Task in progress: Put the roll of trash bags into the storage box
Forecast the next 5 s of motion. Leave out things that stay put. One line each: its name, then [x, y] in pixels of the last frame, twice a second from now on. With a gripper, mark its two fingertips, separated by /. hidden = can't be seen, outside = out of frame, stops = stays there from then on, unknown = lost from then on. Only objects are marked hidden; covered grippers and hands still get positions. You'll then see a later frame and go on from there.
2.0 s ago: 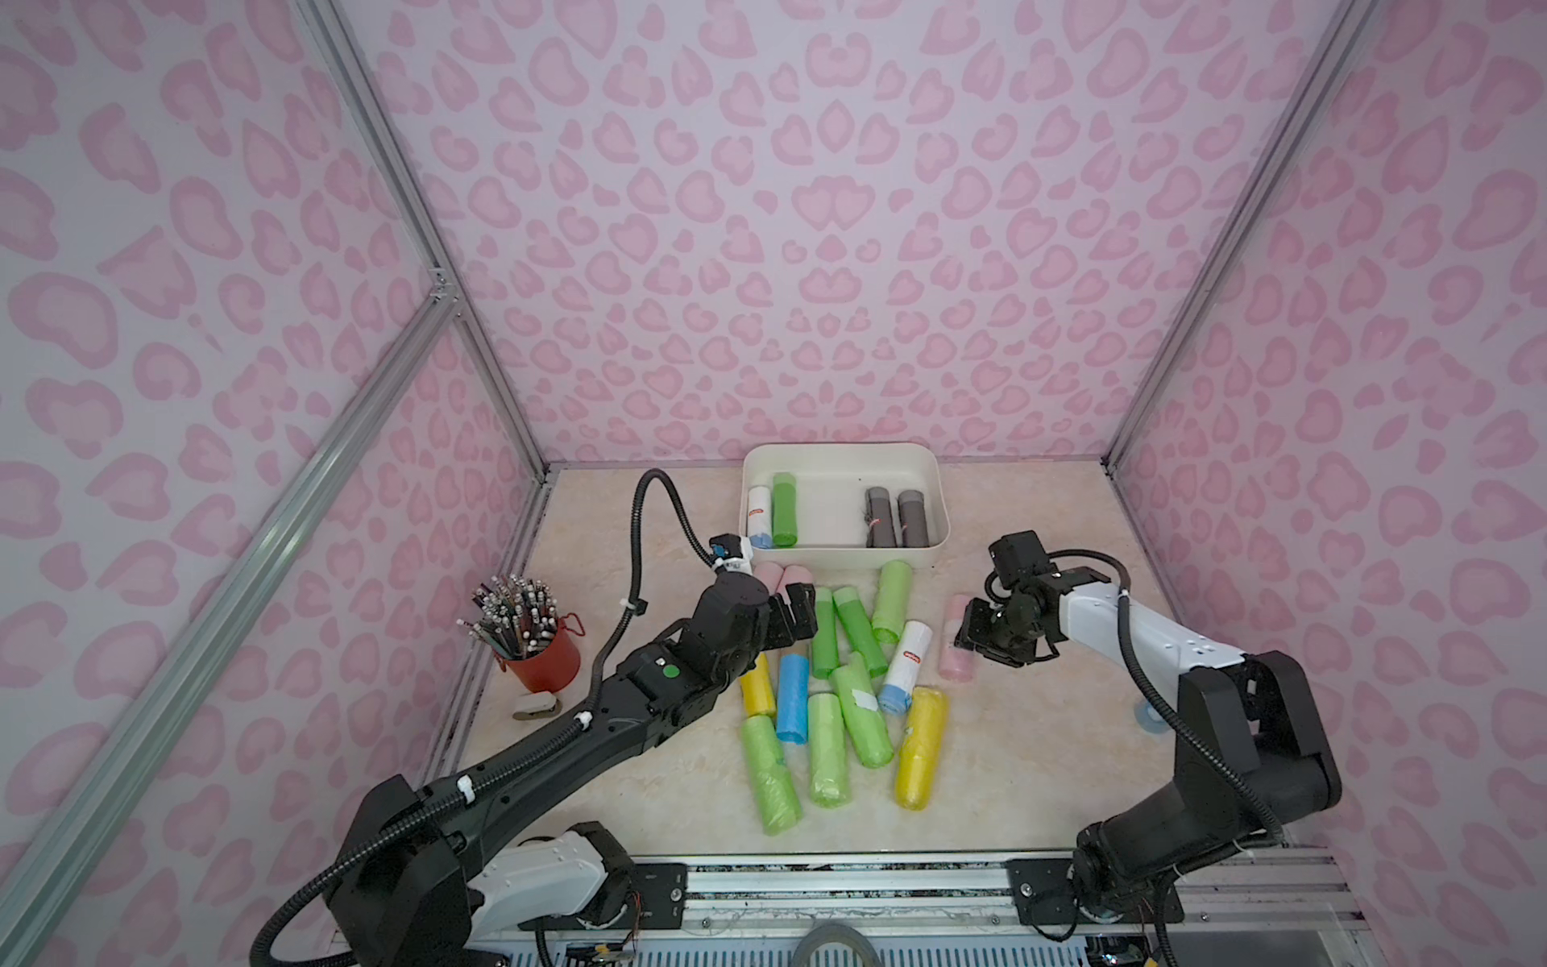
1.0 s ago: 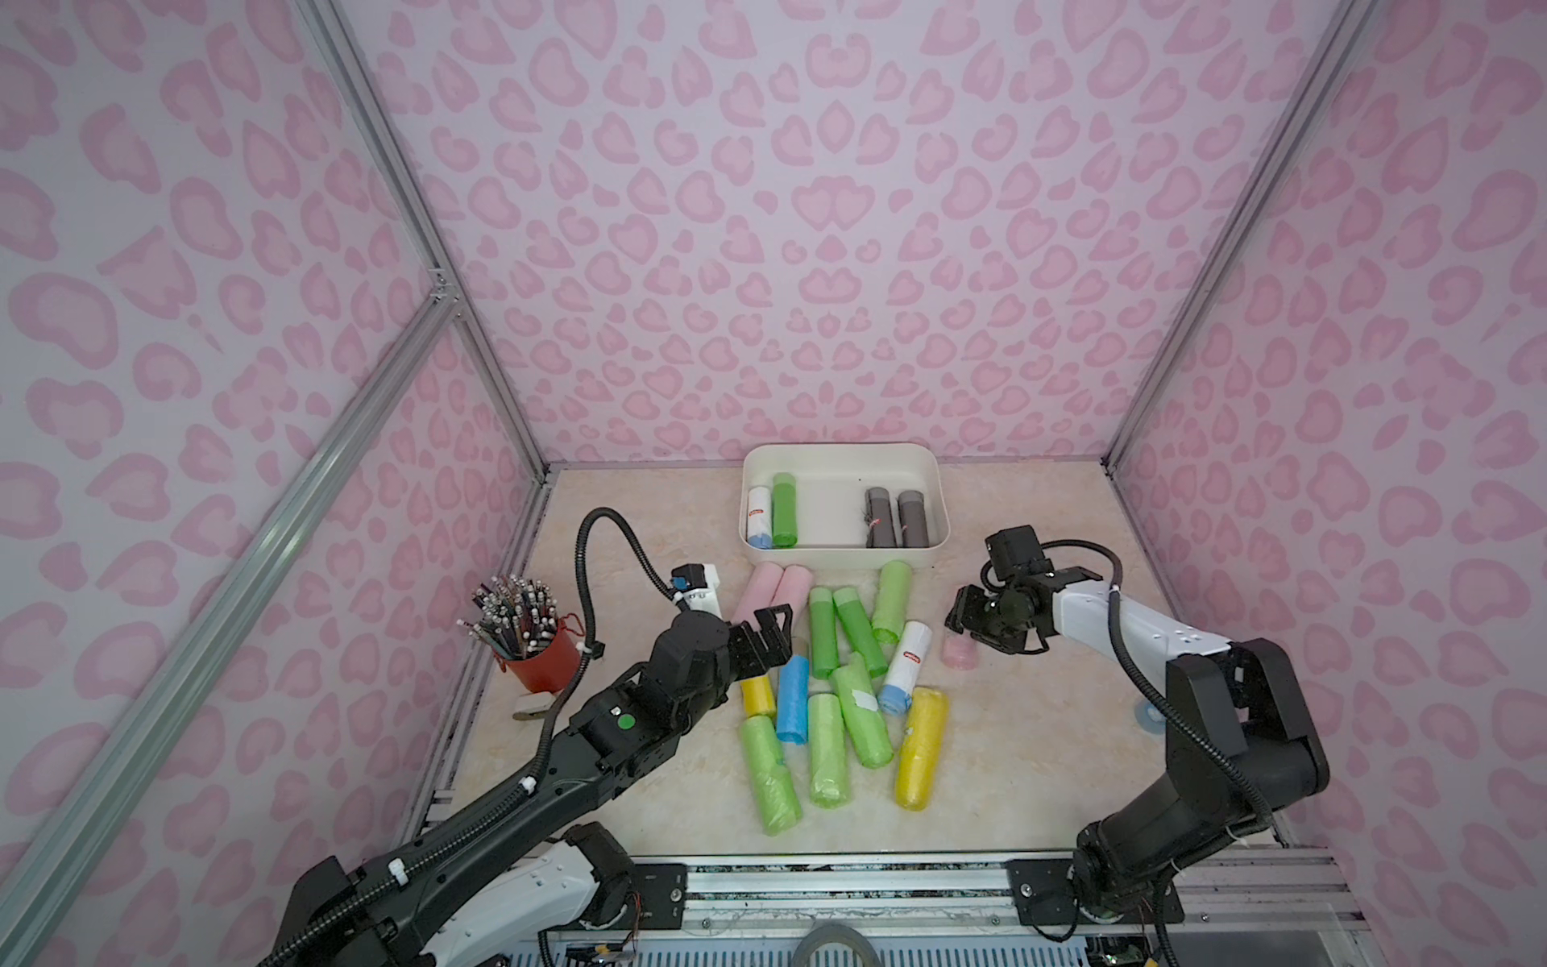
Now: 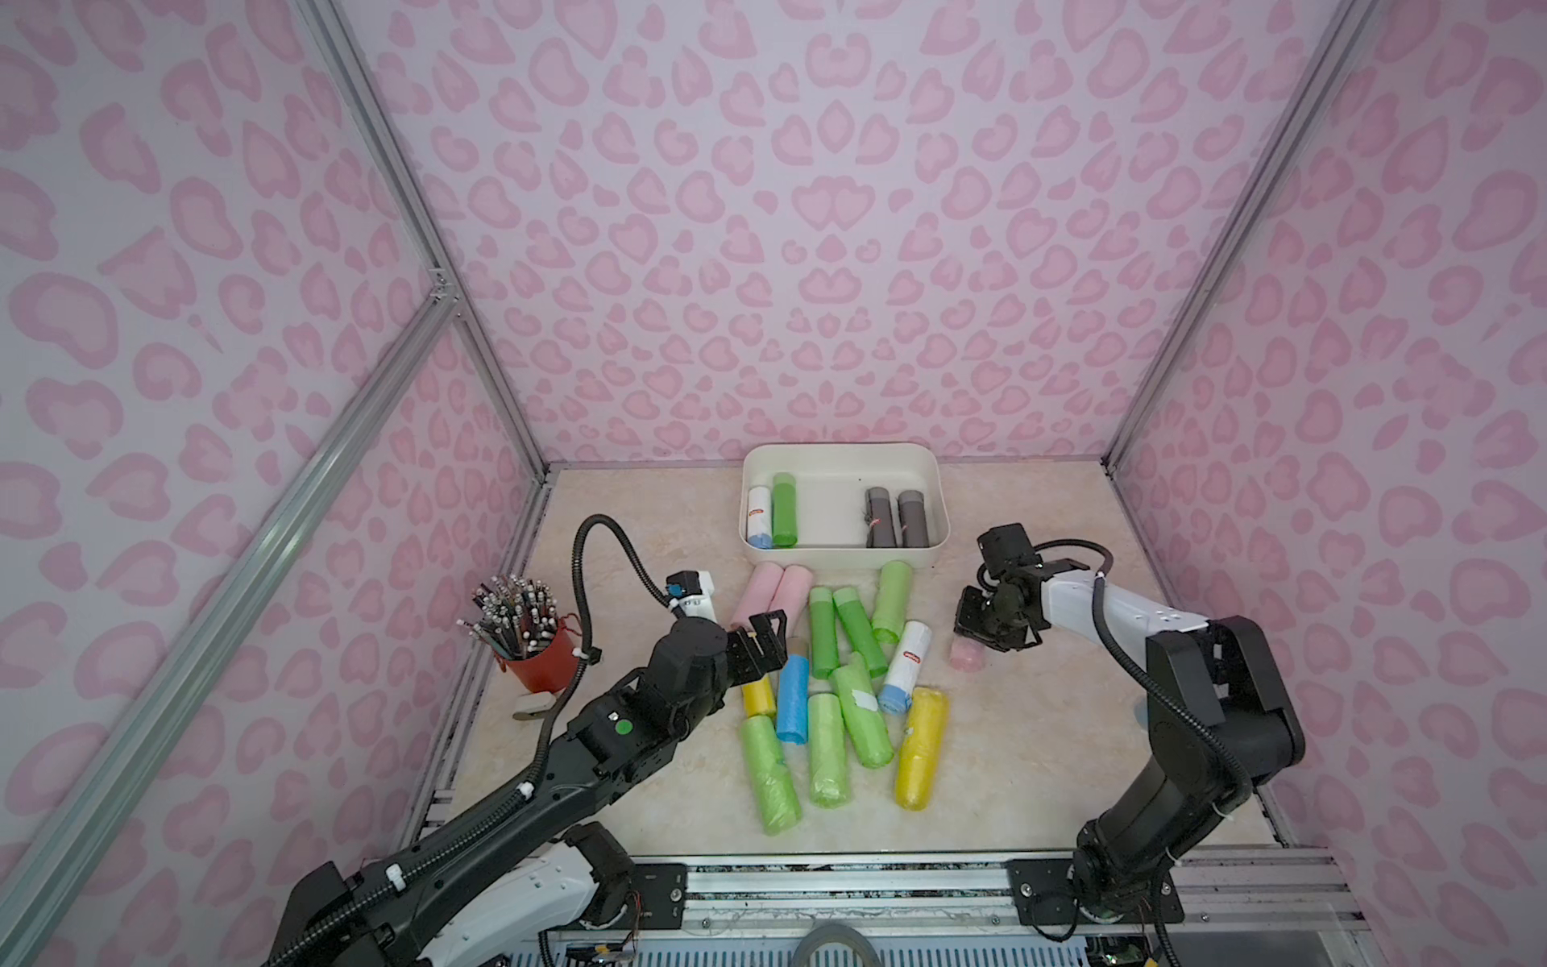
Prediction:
pink trash bag roll: [969, 638] [955, 616] [927, 565] [892, 521] [869, 509] [871, 508] [849, 512] stops
left gripper: [766, 614]/[781, 662] [764, 610]/[781, 658] [766, 590]/[783, 638] [774, 575]/[789, 624] [791, 561]/[804, 608] [788, 551]/[800, 595] [774, 543]/[790, 588] [758, 548]/[775, 594] [747, 567]/[764, 613] [740, 615]/[755, 661] [748, 684]/[764, 730]
right gripper: [981, 629]/[955, 626] [969, 606]/[941, 602] [942, 556]/[915, 553] [907, 511]/[878, 509] [884, 505]/[857, 502] [886, 505]/[859, 503] [885, 484]/[861, 489] [899, 464]/[885, 492] [950, 490]/[933, 526] [979, 556]/[953, 586] [982, 554]/[954, 581]

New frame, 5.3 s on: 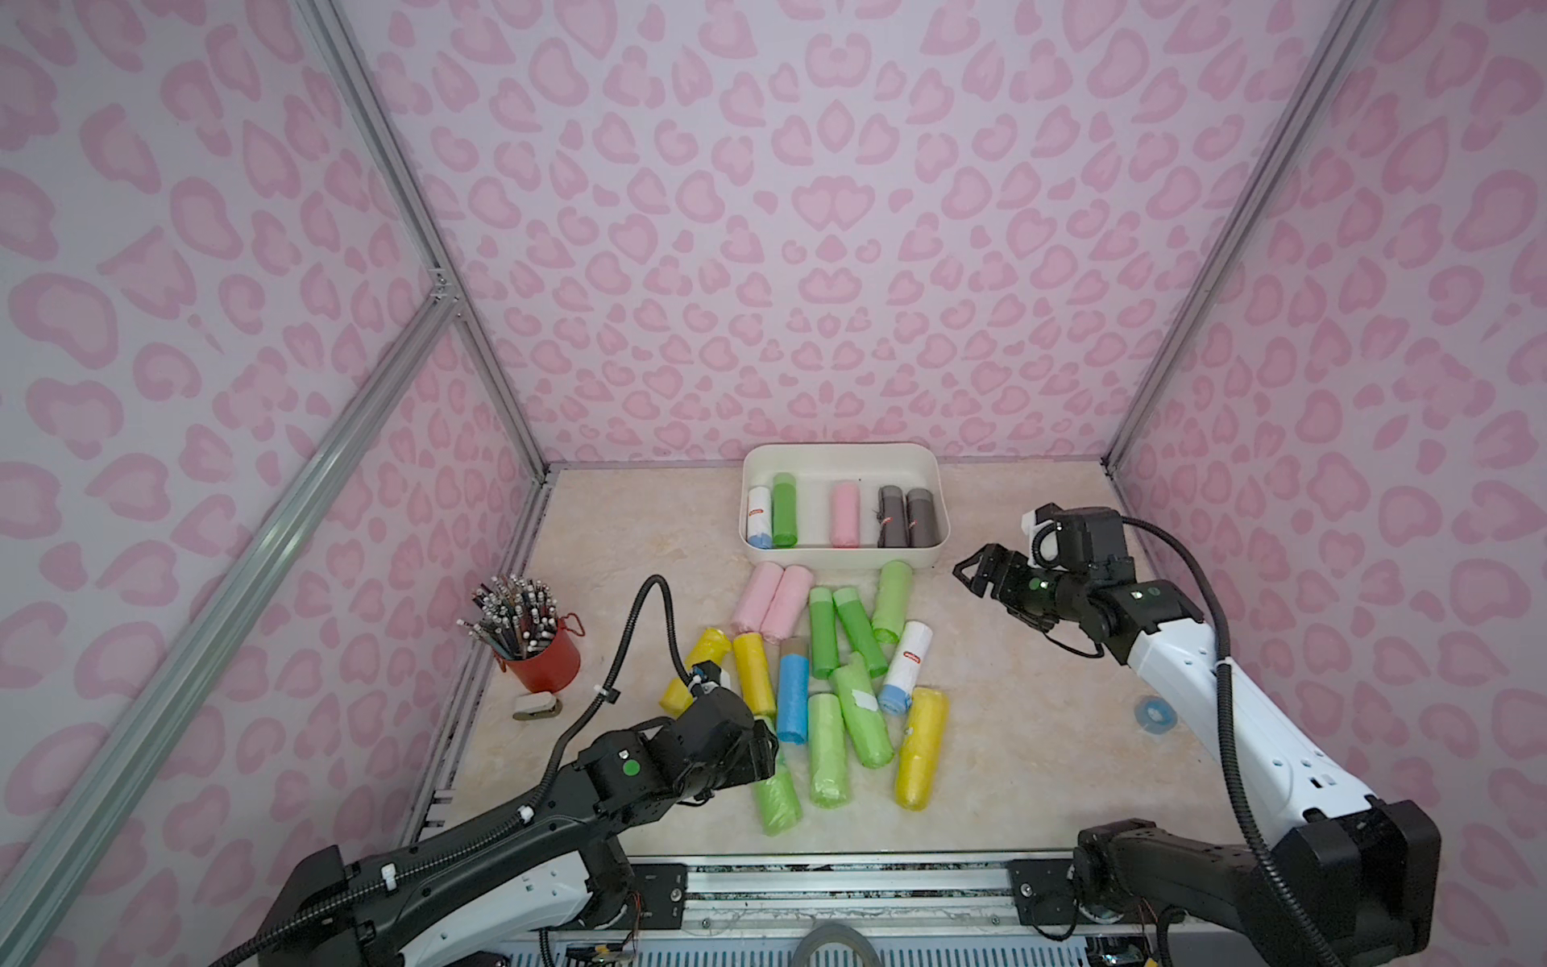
light green trash bag roll: [771, 774] [771, 774] [771, 774] [768, 772] [764, 769] [758, 764] [750, 749] [743, 712] [738, 687] [744, 670] [761, 625]
slim yellow trash bag roll: [754, 674] [754, 674] [754, 674] [753, 673] [752, 670] [747, 666] [738, 658] [726, 650] hidden hidden [720, 650]
left gripper: [754, 725]/[771, 771] [752, 743]/[777, 784] [750, 752]/[785, 769] [748, 759]/[786, 762] [745, 764]/[783, 762] [739, 762]/[778, 757] [730, 747]/[769, 741] [721, 712]/[758, 704] [718, 688]/[754, 677] [724, 671]/[760, 660] [743, 623]/[776, 615]
right gripper: [984, 549]/[955, 575] [984, 550]/[955, 578] [984, 554]/[955, 583] [972, 560]/[943, 590] [951, 568]/[922, 599] [939, 562]/[911, 593] [933, 563]/[906, 595] stops

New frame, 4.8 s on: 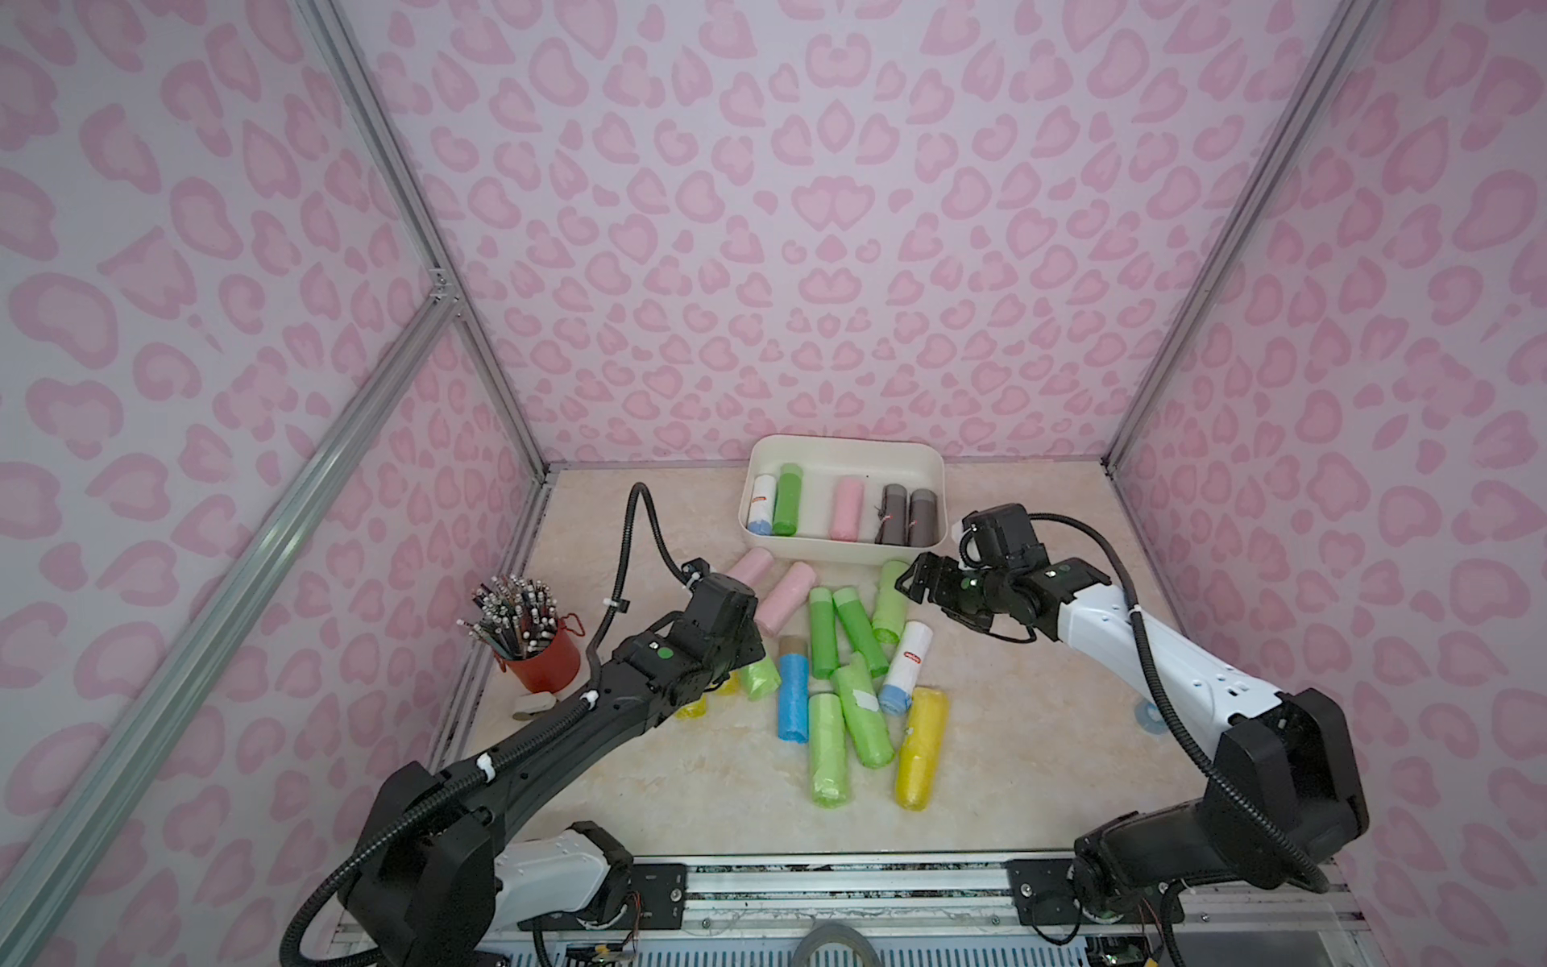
light green trash bag roll: [749, 655] [778, 580] [804, 506] [816, 498] [818, 503] stops
left gripper: [730, 655]/[764, 645] [761, 575]/[795, 571] [792, 497]/[821, 496] [803, 491]/[833, 491] [806, 497]/[835, 497] [806, 502]/[837, 502] [807, 508]/[839, 508] [807, 488]/[841, 491] [805, 464]/[815, 510] [764, 510]/[773, 561] [752, 536]/[766, 584]
right gripper: [923, 556]/[894, 585] [928, 558]/[899, 590] [936, 571]/[915, 604] [938, 577]/[919, 611] [939, 579]/[920, 613] [941, 581]/[922, 615] [943, 583]/[923, 616] [955, 592]/[935, 629] [945, 624]/[933, 667] [919, 667]/[911, 713] [921, 697]/[904, 728]

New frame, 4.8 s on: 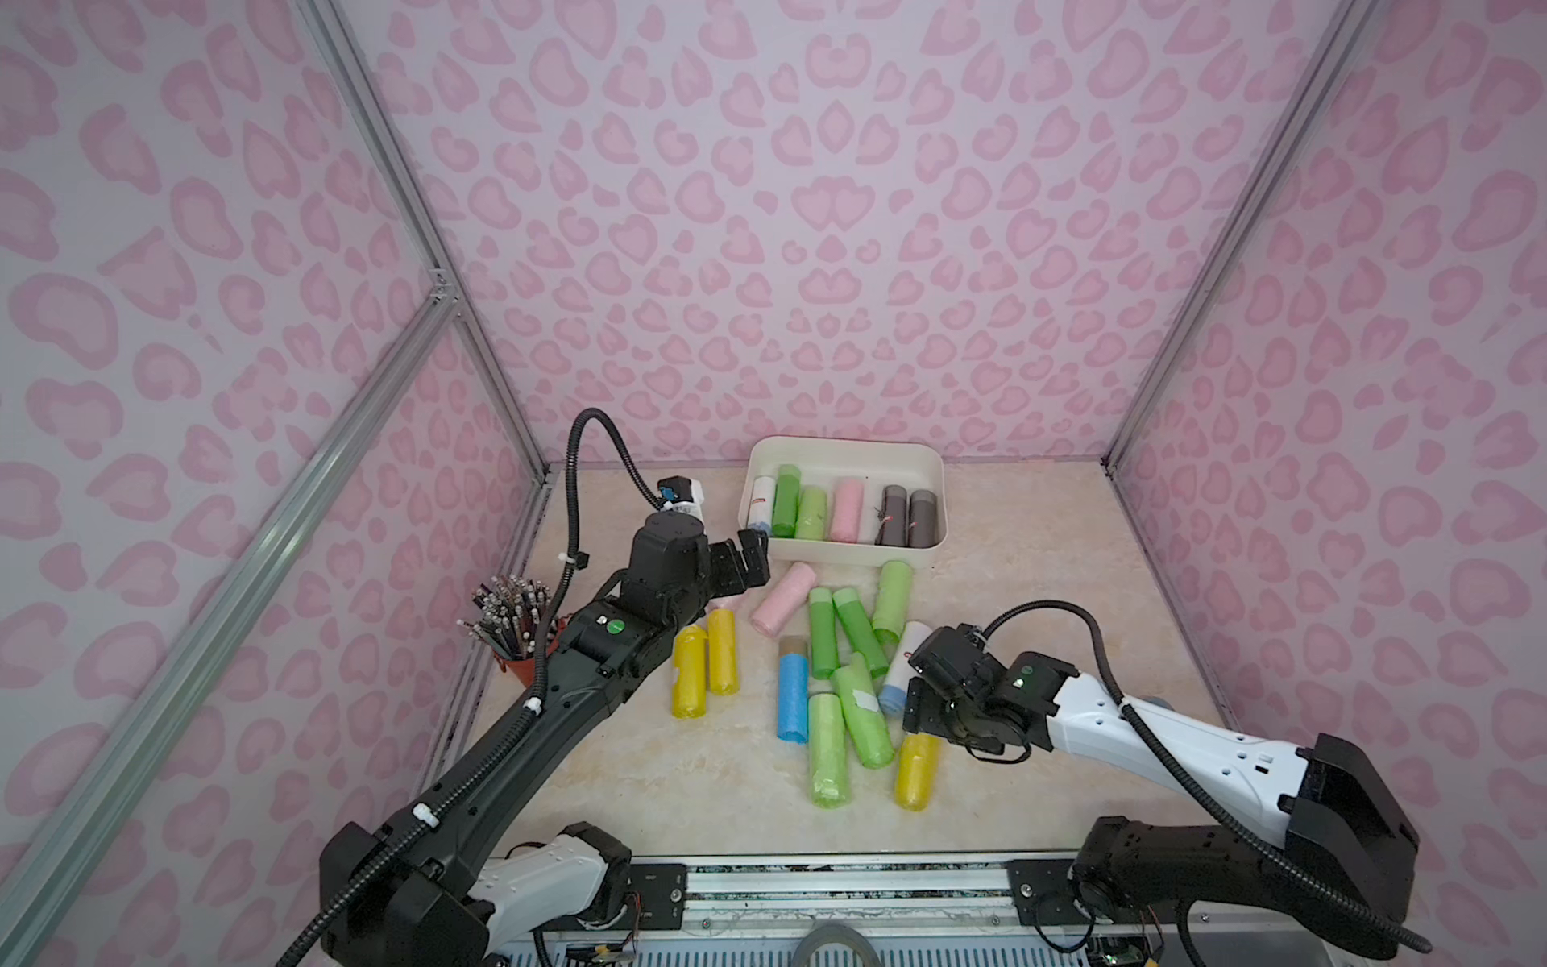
large yellow trash bag roll: [921, 745] [921, 745] [919, 744] [913, 737] [903, 721] [888, 696] [873, 660] [868, 610] [872, 546] [875, 510] [875, 507]
left gripper: [752, 532]/[766, 580] [753, 542]/[766, 591] [755, 551]/[767, 599] [756, 559]/[768, 607] [753, 568]/[765, 614] [747, 568]/[762, 614] [736, 570]/[750, 616] [727, 571]/[743, 618] [725, 569]/[742, 616] stops
right gripper: [916, 684]/[906, 728] [928, 716]/[900, 728] [936, 735]/[897, 728] [935, 730]/[895, 723] [925, 713]/[887, 706] [910, 687]/[872, 679] [893, 649]/[857, 641] [888, 594]/[853, 587] [892, 528]/[861, 522] [891, 492]/[864, 487] [890, 493]/[863, 488]

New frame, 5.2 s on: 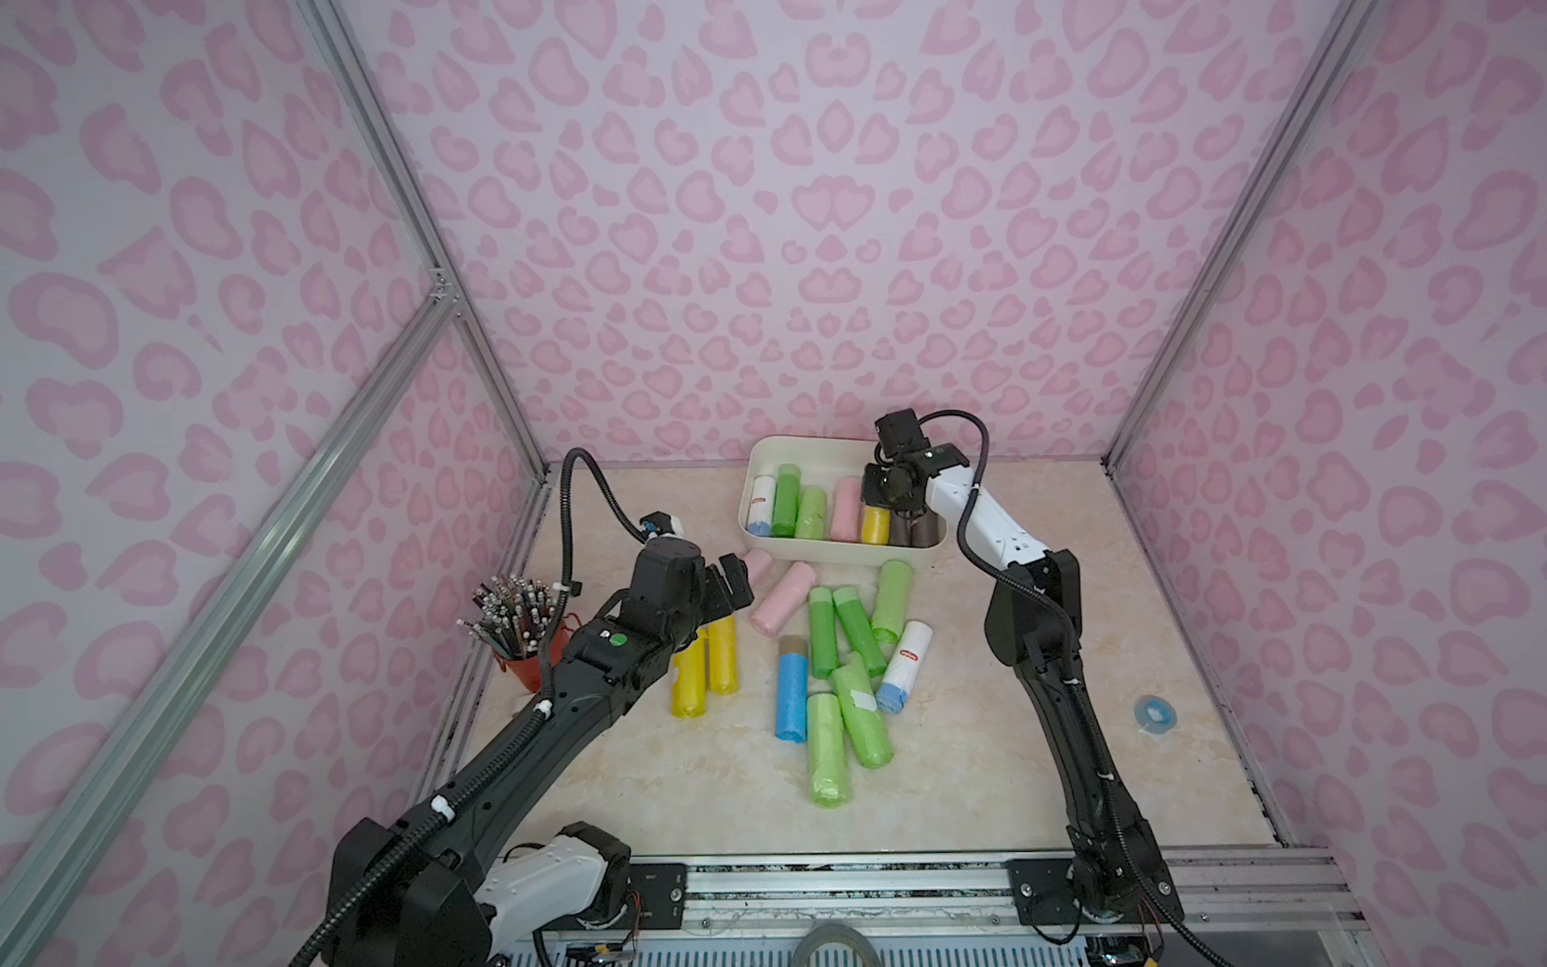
left gripper: [730, 556]/[749, 602] [725, 559]/[744, 605] [709, 568]/[729, 615] [704, 592]/[724, 640] [714, 616]/[732, 662] [703, 639]/[726, 673] [677, 660]/[711, 662] [673, 669]/[710, 669] [671, 676]/[707, 676] [679, 674]/[715, 674] [696, 665]/[732, 666]
right gripper: [890, 498]/[863, 493] [888, 472]/[859, 477] [891, 445]/[882, 482] [938, 503]/[930, 546] [970, 562]/[961, 607] [973, 584]/[965, 630] [972, 607]/[962, 650] [969, 611]/[959, 651] [966, 616]/[953, 654] [962, 613]/[942, 645] [960, 611]/[935, 640]

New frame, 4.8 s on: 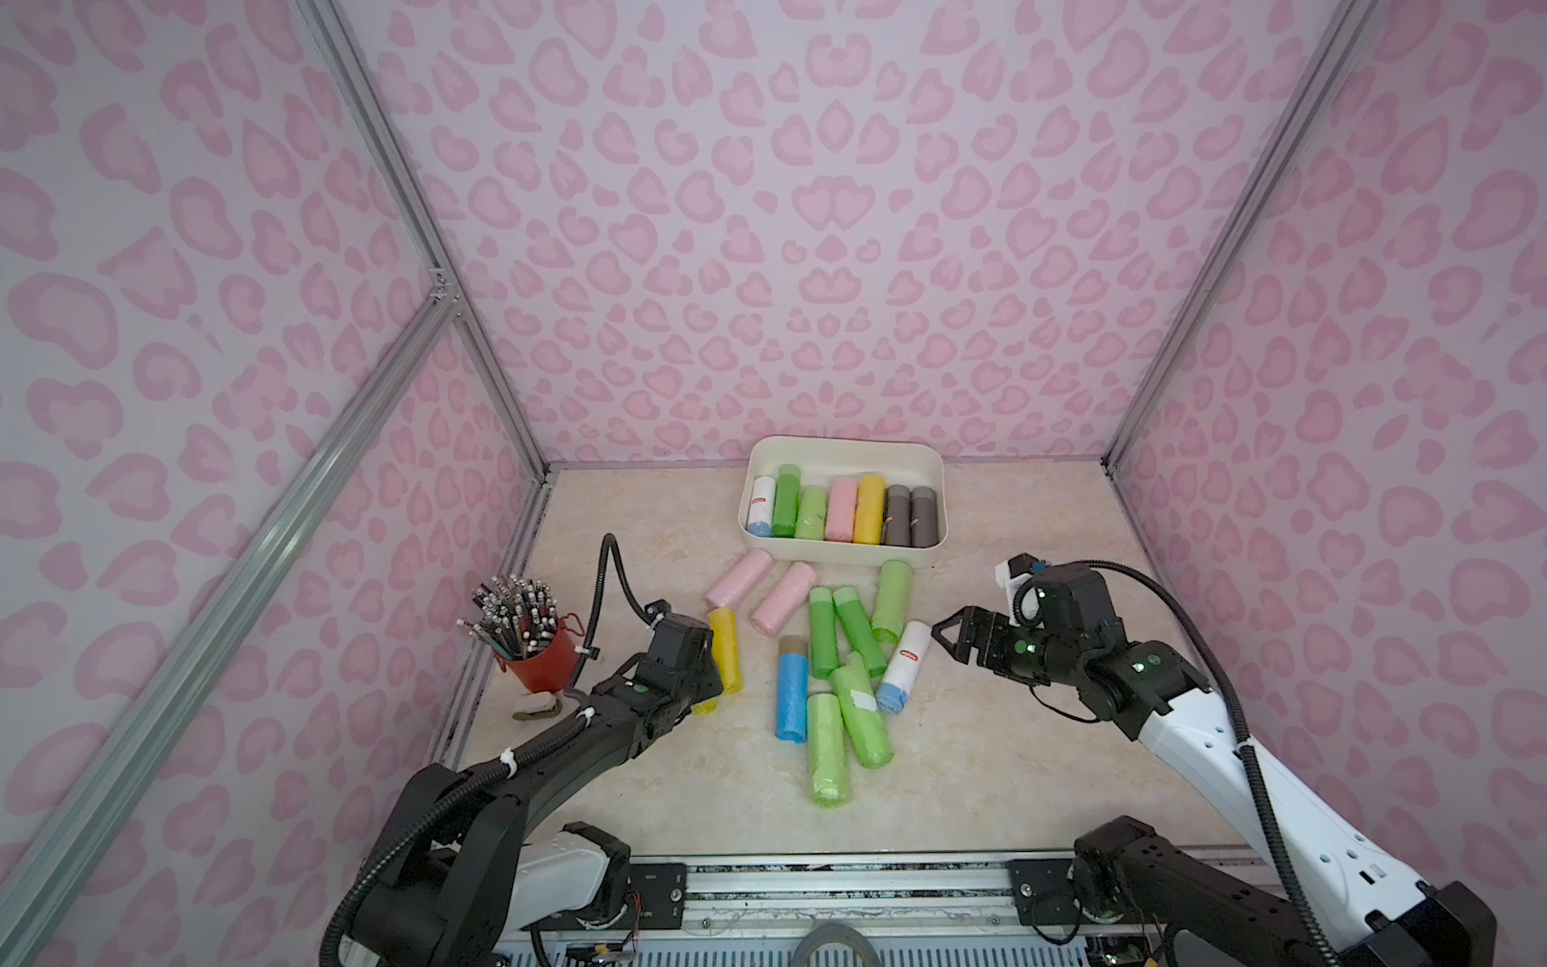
yellow trash bag roll: [701, 667] [731, 647] [759, 623] [782, 586] [803, 552] [798, 520] [784, 491] stops
left gripper: [684, 672]/[720, 672] [714, 655]/[750, 658] [742, 633]/[778, 638] [765, 597]/[801, 600] [787, 561]/[822, 563] [784, 522]/[818, 525] [771, 492]/[805, 494] [766, 482]/[802, 485] [767, 484]/[809, 488] [780, 492]/[810, 511] [783, 528]/[796, 575]

